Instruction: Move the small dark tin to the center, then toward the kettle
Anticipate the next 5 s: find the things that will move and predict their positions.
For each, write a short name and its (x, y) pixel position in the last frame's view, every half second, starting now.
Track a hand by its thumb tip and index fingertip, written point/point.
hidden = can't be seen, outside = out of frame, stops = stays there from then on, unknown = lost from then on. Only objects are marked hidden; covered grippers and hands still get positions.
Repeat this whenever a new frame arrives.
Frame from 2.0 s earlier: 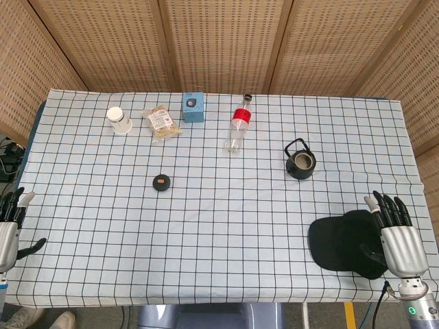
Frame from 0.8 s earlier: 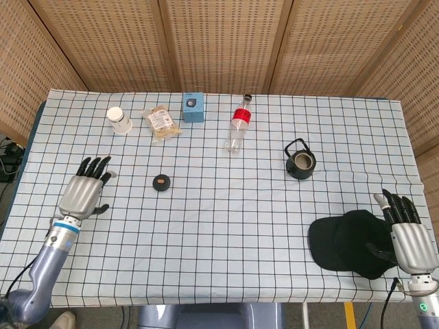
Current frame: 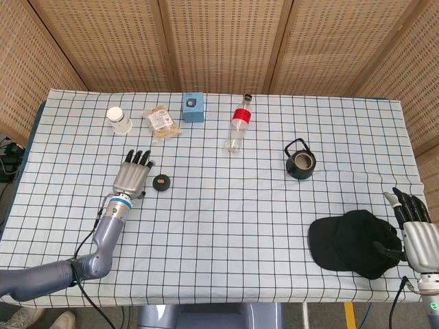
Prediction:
small round dark tin: (161, 182) (161, 182) (161, 182) (167, 180) (183, 174) (219, 175) (221, 181) stops
left robot hand: (144, 193)/(154, 163) (152, 195)/(161, 167) (157, 194)/(166, 169) (163, 191)/(171, 166) (178, 185)/(189, 160) (213, 186)/(226, 162) (209, 190)/(226, 150) (167, 185)/(176, 142) (78, 227)/(73, 180) (58, 230)/(45, 182) (54, 229)/(38, 181)
right robot hand: (375, 243)/(385, 193) (377, 242)/(390, 192) (380, 241)/(394, 191) (381, 241)/(396, 191) (386, 240)/(402, 190) (392, 239)/(411, 189) (392, 239)/(409, 190) (390, 241)/(407, 191) (379, 239)/(394, 190) (347, 227)/(348, 189) (262, 215)/(254, 183)

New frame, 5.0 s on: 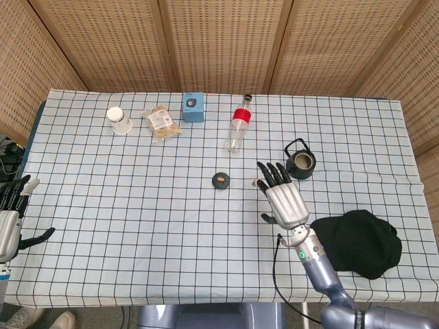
small round dark tin: (221, 181) (221, 181) (221, 181) (221, 181) (221, 181) (221, 181) (221, 183) (220, 182) (242, 170) (282, 160) (305, 160)
left robot hand: (54, 229)/(38, 181) (52, 227)/(37, 178) (54, 227)/(39, 179) (54, 227)/(40, 179) (55, 228)/(41, 180) (56, 228)/(43, 180) (58, 228)/(45, 180) (58, 229)/(46, 181) (57, 229)/(43, 181) (60, 232)/(48, 183) (66, 234)/(56, 186)
right robot hand: (262, 215)/(254, 183) (244, 205)/(236, 175) (238, 200)/(230, 171) (227, 196)/(219, 167) (225, 193)/(219, 165) (226, 192)/(219, 165) (226, 193)/(219, 167) (226, 192)/(219, 165) (247, 181)/(243, 154) (286, 172)/(285, 144) (307, 174)/(309, 145)

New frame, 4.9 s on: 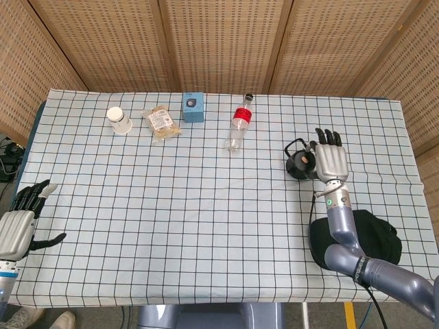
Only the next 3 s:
right robot hand: (307, 175)/(309, 146) (311, 171)/(312, 143) (311, 171)/(311, 144) (310, 171)/(310, 143) (310, 173)/(309, 142) (310, 177)/(312, 151) (314, 202)/(314, 164)

